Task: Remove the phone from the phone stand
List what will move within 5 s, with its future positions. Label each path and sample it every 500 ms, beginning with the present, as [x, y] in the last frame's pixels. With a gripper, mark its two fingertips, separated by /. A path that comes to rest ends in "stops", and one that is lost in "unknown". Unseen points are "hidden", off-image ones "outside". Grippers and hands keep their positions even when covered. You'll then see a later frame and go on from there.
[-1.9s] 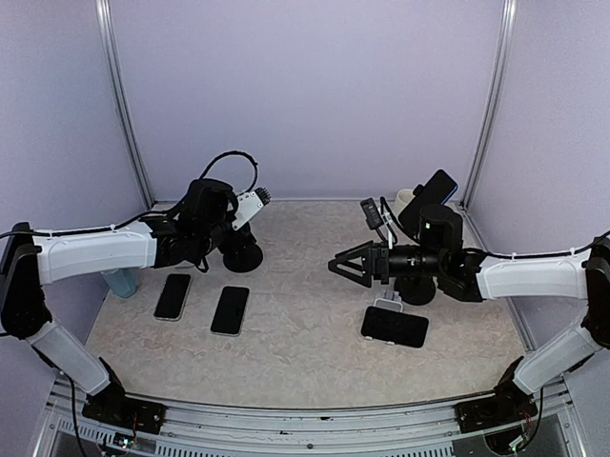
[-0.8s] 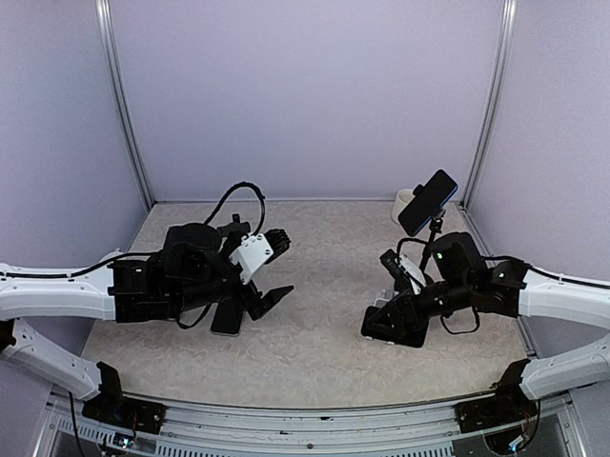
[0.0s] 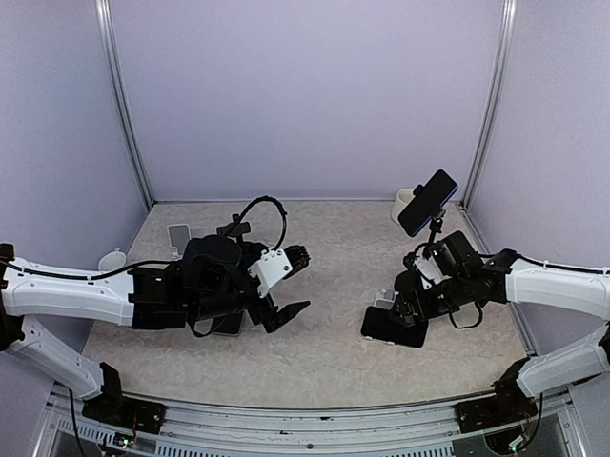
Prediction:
black phone: [395, 327] [389, 329] [373, 333] [372, 334] [368, 335] [368, 324] [354, 333] [334, 352] [326, 361] [324, 348] [322, 313]
silver folding phone stand: [384, 318] [380, 320] [370, 323] stops
robot's left gripper: [285, 260]/[308, 304] [285, 265]/[307, 309] [290, 274]/[310, 316] [294, 282]/[312, 324] [298, 287]/[316, 330] [306, 288]/[322, 331] [314, 301]/[321, 343] [299, 317]/[301, 351] [295, 333]/[296, 360] [301, 352]/[301, 359] [291, 335]/[291, 338]
robot's right gripper: [390, 315]/[420, 307] [378, 323]/[397, 317] [362, 329]/[377, 324] [376, 341]/[390, 336] [382, 341]/[386, 340] [385, 332]/[386, 331] [367, 325]/[368, 324] [353, 355]/[353, 353] [349, 364]/[349, 361] [349, 357]/[349, 355] [360, 307]/[366, 277]

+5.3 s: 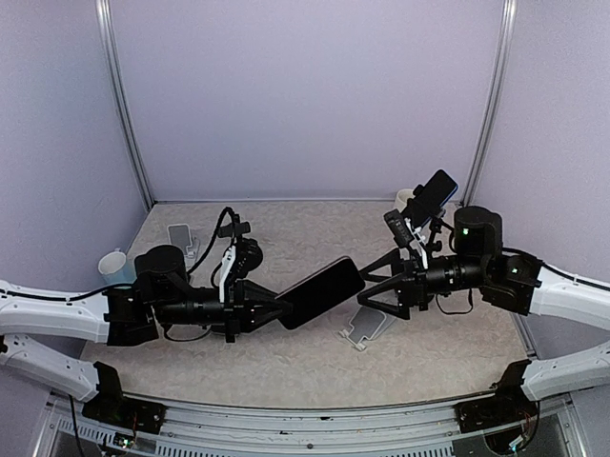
black phone: [320, 292] [323, 282] [316, 289] [315, 313] [306, 321] [294, 321] [299, 322] stops
robot's left gripper: [290, 304]/[291, 306] [296, 298]/[297, 300] [286, 279]/[297, 306] [305, 313]/[310, 325] [293, 328]/[294, 330] [289, 324]/[290, 324] [295, 323]/[296, 322] [296, 325]/[303, 321] [284, 322]/[314, 315] [314, 302]/[348, 312] [347, 309]/[379, 327]
robot's right gripper: [359, 298]/[361, 274] [340, 281]/[338, 276] [330, 283]/[330, 281] [328, 315]/[328, 313] [336, 307]/[337, 291] [347, 300]/[356, 288] [351, 309]/[361, 299] [354, 309]/[363, 299] [359, 310]/[369, 300] [374, 288]/[384, 277] [389, 283]/[397, 269]

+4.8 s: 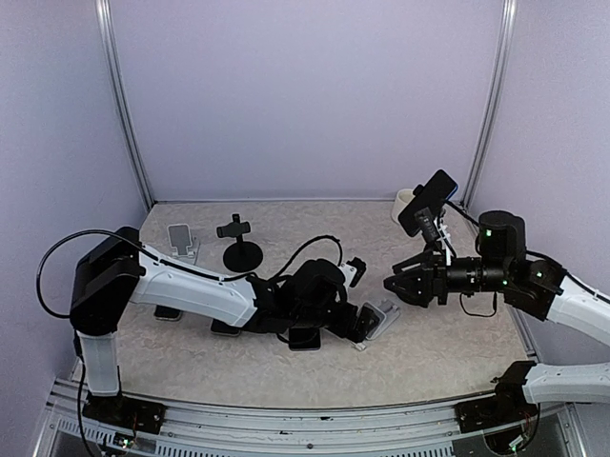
silver folding phone stand: [369, 325] [369, 324] [362, 312] [333, 272] [315, 247] [311, 261] stops
robot's left gripper: [344, 306]/[377, 322] [352, 312]/[382, 332] [357, 311]/[377, 324] [325, 262]/[350, 266] [303, 241]/[327, 240] [297, 258]/[320, 257] [293, 257]/[328, 256] [333, 223]/[374, 230] [328, 224]/[369, 234] [318, 217]/[361, 226] [313, 216]/[356, 223]
robot's right gripper: [386, 283]/[395, 270] [389, 284]/[398, 270] [390, 286]/[399, 272] [391, 284]/[400, 271] [395, 282]/[405, 271] [395, 281]/[406, 271] [397, 279]/[410, 270] [422, 242]/[441, 245] [437, 223]/[451, 232] [430, 209]/[440, 217] [431, 210]/[440, 217]

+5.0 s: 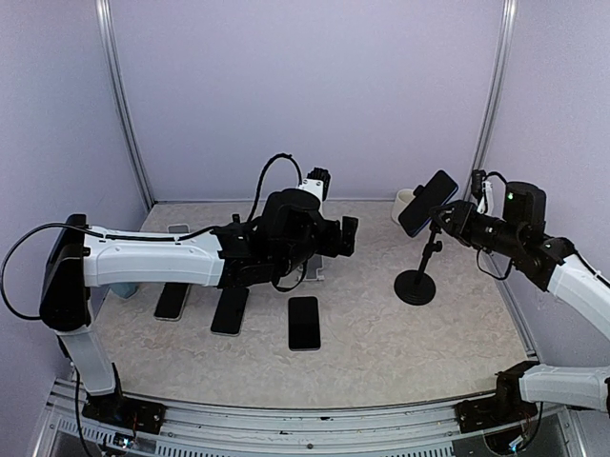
blue-edged phone: [428, 204] [428, 201] [421, 205] [405, 214] [390, 222] [383, 226] [382, 227] [382, 227] [381, 230] [389, 236] [412, 245]
tall black round-base phone stand: [421, 255] [421, 254] [416, 257] [395, 270] [380, 280] [375, 284] [375, 284] [375, 284] [376, 285] [376, 285] [380, 280]
robot's left gripper: [313, 216]/[356, 223] [309, 216]/[352, 225] [313, 216]/[355, 228] [338, 220]/[377, 239] [342, 230]/[380, 250] [353, 233]/[390, 252] [359, 241]/[392, 257] [362, 246]/[390, 259] [362, 247]/[387, 258] [368, 249]/[389, 261] [387, 255]/[408, 270]
robot's right gripper: [431, 210]/[440, 217] [432, 208]/[437, 212] [427, 212]/[431, 216] [417, 219]/[420, 222] [397, 231]/[400, 234] [391, 236]/[394, 238] [391, 236]/[394, 239] [394, 240]/[397, 241] [399, 242]/[402, 243] [404, 238]/[407, 240] [404, 237]/[407, 239]

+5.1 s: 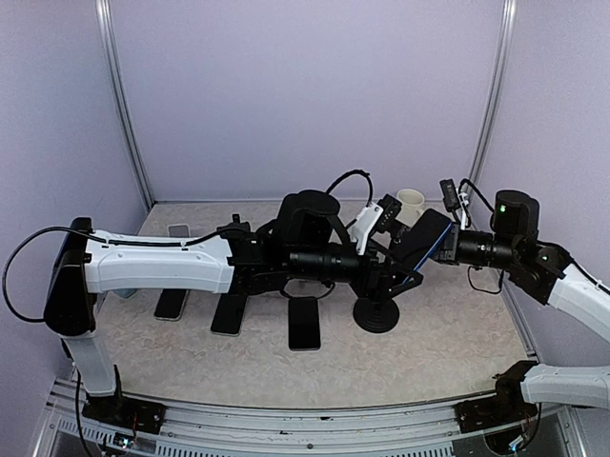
blue-edged phone: [418, 248] [397, 232] [333, 202] [325, 213] [323, 214] [323, 214] [320, 215] [331, 227] [345, 236] [353, 240] [363, 246]
tall black round-base phone stand: [381, 279] [380, 272] [379, 253] [382, 238] [379, 232] stops
robot's left gripper: [399, 261]/[419, 278] [381, 249]/[400, 266] [321, 225]/[344, 236] [315, 231]/[338, 242] [312, 234]/[336, 244] [311, 233]/[335, 243] [308, 232]/[333, 241] [315, 243]/[345, 252] [329, 250]/[361, 261] [334, 252]/[368, 265] [331, 254]/[374, 272]
robot's right gripper: [403, 237]/[406, 238] [400, 231]/[403, 233] [392, 210]/[397, 212] [391, 195]/[396, 197] [386, 187]/[391, 189] [386, 188]/[393, 191] [387, 168]/[403, 175] [397, 181]/[405, 186] [366, 241]/[371, 243] [354, 245]/[357, 246] [359, 247]/[360, 248]

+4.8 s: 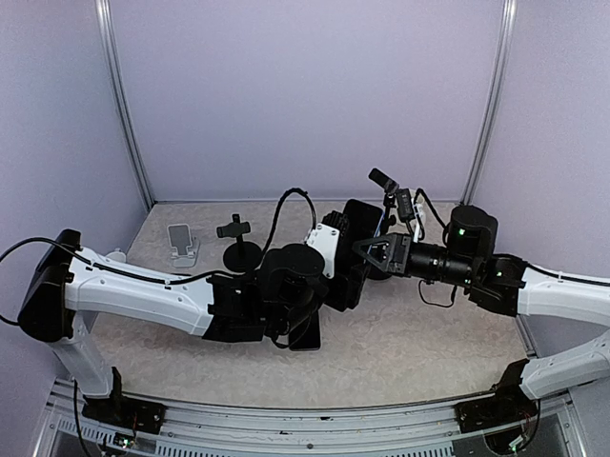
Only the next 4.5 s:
blue-edged phone: [357, 243] [371, 250] [378, 288] [380, 305] [380, 309] stops
robot's left gripper: [334, 253]/[368, 267] [325, 271]/[365, 296] [281, 244]/[318, 259] [278, 243]/[314, 257] [274, 250]/[309, 264] [269, 251]/[304, 263] [262, 249]/[297, 260] [244, 228]/[280, 233] [193, 223]/[225, 214] [187, 264]/[218, 256]
robot's right gripper: [355, 246]/[356, 246] [373, 250]/[374, 250] [381, 294]/[381, 294] [384, 305]/[385, 305] [382, 309]/[383, 309] [384, 307]/[389, 311] [387, 295]/[400, 305] [397, 254]/[412, 262] [415, 224]/[434, 226] [420, 264]/[440, 264]

